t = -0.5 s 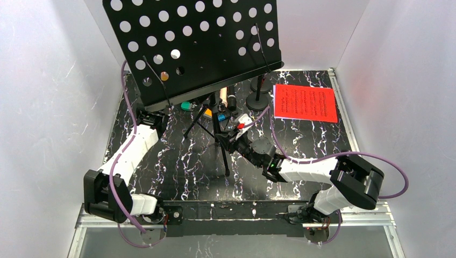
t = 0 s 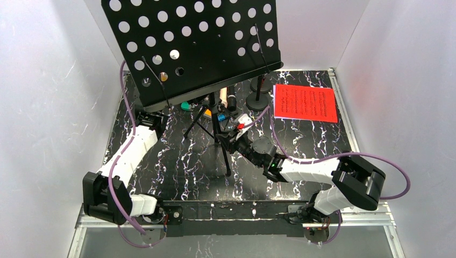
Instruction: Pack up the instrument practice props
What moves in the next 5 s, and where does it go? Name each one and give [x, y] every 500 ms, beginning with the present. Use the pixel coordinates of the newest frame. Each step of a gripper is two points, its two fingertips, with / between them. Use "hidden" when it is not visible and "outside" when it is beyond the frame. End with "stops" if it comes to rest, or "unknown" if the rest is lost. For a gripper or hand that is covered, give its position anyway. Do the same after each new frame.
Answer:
black perforated music stand: [197, 59] [201, 58] [203, 57] [188, 69] [176, 71] [160, 76] [147, 91] [161, 136] [165, 144] stops
left gripper: [178, 80]/[187, 90] [182, 86]/[191, 96] [185, 92]/[194, 103] [179, 102]/[188, 111] [174, 104]/[184, 113] [171, 103]/[183, 112] [172, 105]/[184, 115] [169, 129]/[180, 141] [172, 141]/[181, 151] [174, 141]/[184, 152] [180, 141]/[189, 152]
right gripper: [219, 133]/[216, 138] [218, 131]/[215, 136] [217, 128]/[214, 134] [217, 121]/[208, 133] [210, 125]/[203, 134] [209, 129]/[203, 138] [214, 138]/[208, 147] [221, 154]/[216, 164] [222, 159]/[217, 169] stops

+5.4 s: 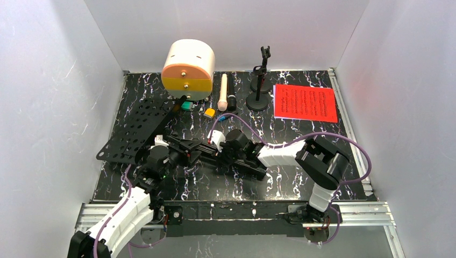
black perforated music stand: [169, 140] [167, 137] [169, 138] [172, 138] [173, 133] [175, 128] [175, 131] [177, 141] [175, 145] stops
left gripper: [197, 142]/[200, 153] [206, 140]/[203, 151] [203, 153]/[198, 164] [202, 164]/[196, 174] [203, 172]/[195, 181] [201, 171]/[193, 179] [193, 145]/[180, 159] [180, 116]/[175, 139] [182, 112]/[180, 132] [176, 111]/[172, 133] [146, 118]/[153, 143]
right gripper: [223, 155]/[218, 165] [222, 152]/[217, 162] [223, 150]/[218, 160] [223, 147]/[217, 157] [222, 140]/[216, 150] [224, 131]/[218, 140] [228, 135]/[221, 144] [229, 149]/[224, 158] [222, 152]/[216, 162] [231, 129]/[237, 145] [268, 112]/[268, 131]

